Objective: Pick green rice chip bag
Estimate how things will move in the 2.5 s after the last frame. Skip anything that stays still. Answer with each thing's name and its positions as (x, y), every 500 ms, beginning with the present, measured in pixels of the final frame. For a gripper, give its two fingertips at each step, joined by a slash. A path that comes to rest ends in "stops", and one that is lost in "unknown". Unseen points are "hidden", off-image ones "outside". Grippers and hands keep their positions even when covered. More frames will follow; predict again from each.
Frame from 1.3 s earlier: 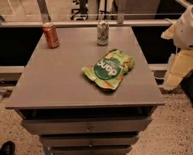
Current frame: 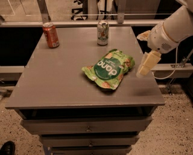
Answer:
green rice chip bag: (109, 69) (108, 68) (108, 67) (107, 66) (106, 65) (112, 62)
robot gripper: (139, 76)/(137, 38) (131, 75)/(130, 43) (123, 75)/(123, 48) (117, 73)/(118, 53) (116, 66)/(117, 58) (122, 60)/(123, 54)

